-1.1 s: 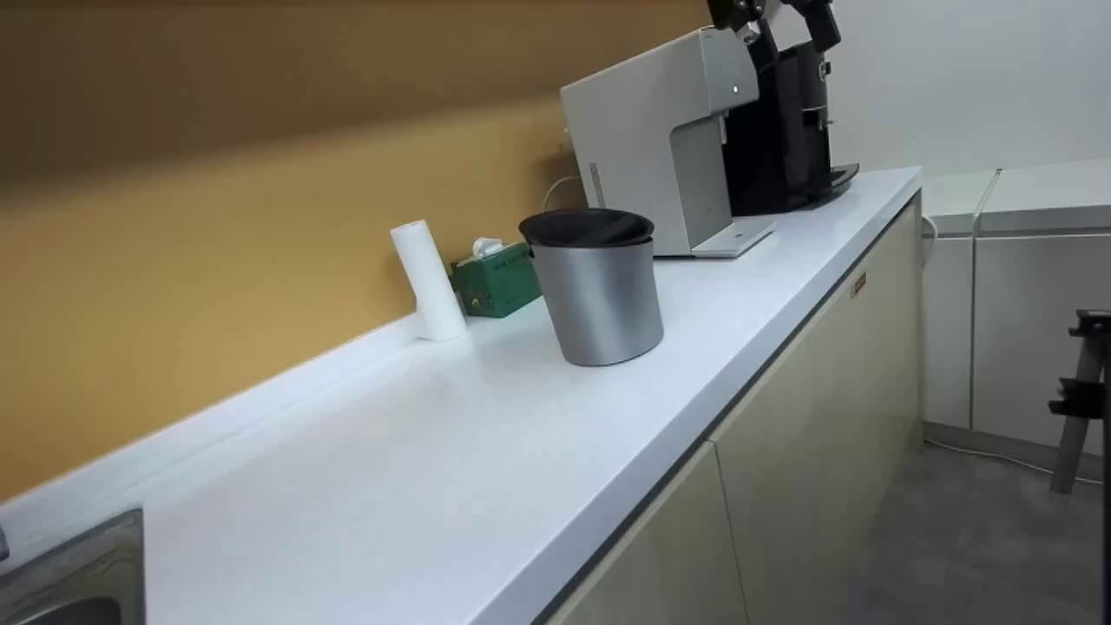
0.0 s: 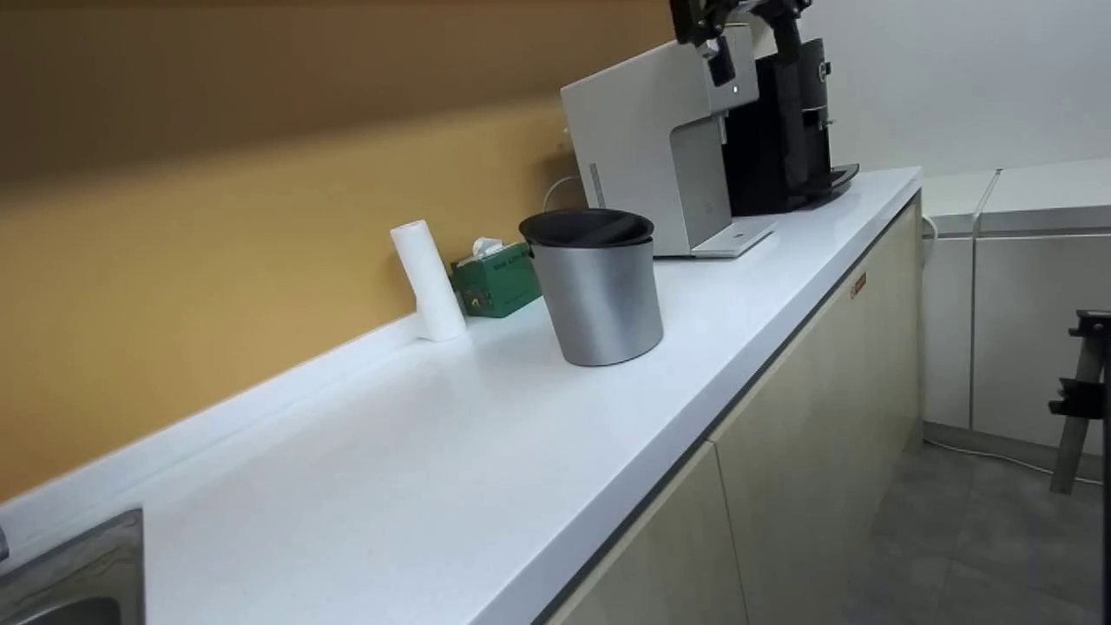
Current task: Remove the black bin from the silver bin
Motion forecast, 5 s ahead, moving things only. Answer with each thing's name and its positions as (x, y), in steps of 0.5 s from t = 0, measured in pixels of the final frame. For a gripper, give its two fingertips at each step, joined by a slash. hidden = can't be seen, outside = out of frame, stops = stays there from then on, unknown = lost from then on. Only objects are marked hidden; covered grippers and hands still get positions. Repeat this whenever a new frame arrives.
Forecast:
black two-finger gripper: (726, 83)/(793, 62) (654, 127)/(729, 107) (601, 165)/(681, 148) (575, 197)/(654, 184) (568, 212)/(648, 201) (566, 228)/(641, 225) (561, 239)/(628, 242) (567, 251)/(629, 258) (577, 261)/(630, 272) (591, 264)/(616, 271) (599, 265)/(606, 267)

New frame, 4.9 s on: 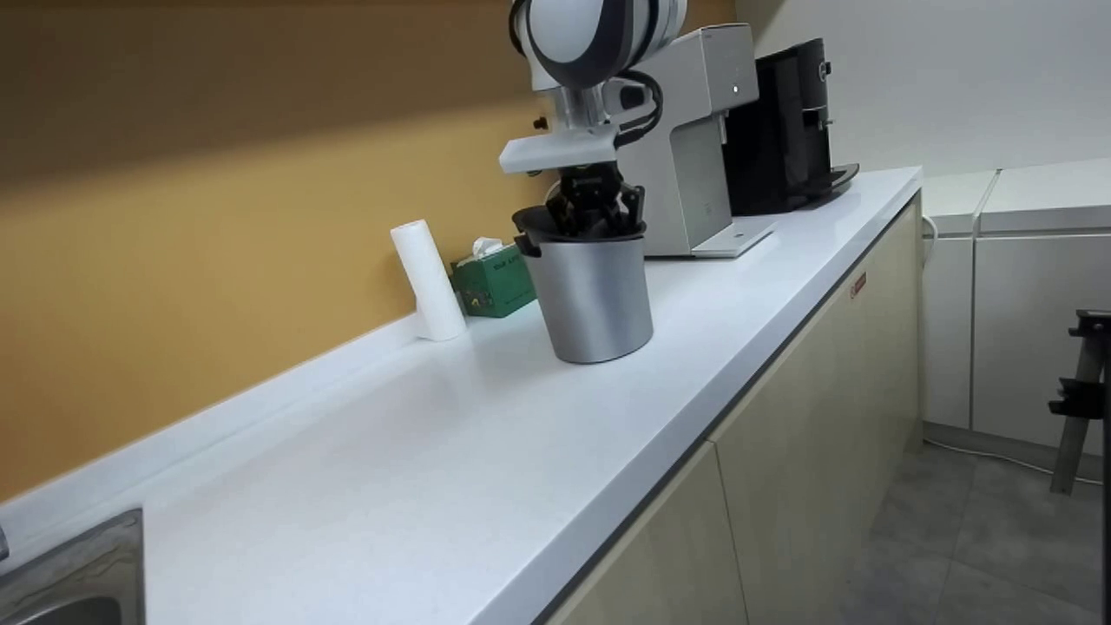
black bin: (587, 274) (578, 264) (557, 217) (523, 163) (490, 109) (459, 117) (439, 207) (441, 293) (455, 340) (469, 358) (474, 367)
black two-finger gripper: (601, 267)/(608, 269) (592, 257)/(599, 259) (568, 208)/(576, 208) (534, 149)/(543, 149) (500, 90)/(510, 90) (467, 93)/(481, 93) (446, 184)/(460, 182) (448, 270)/(462, 268) (462, 319)/(476, 318) (476, 339)/(490, 337) (460, 345)/(508, 339)

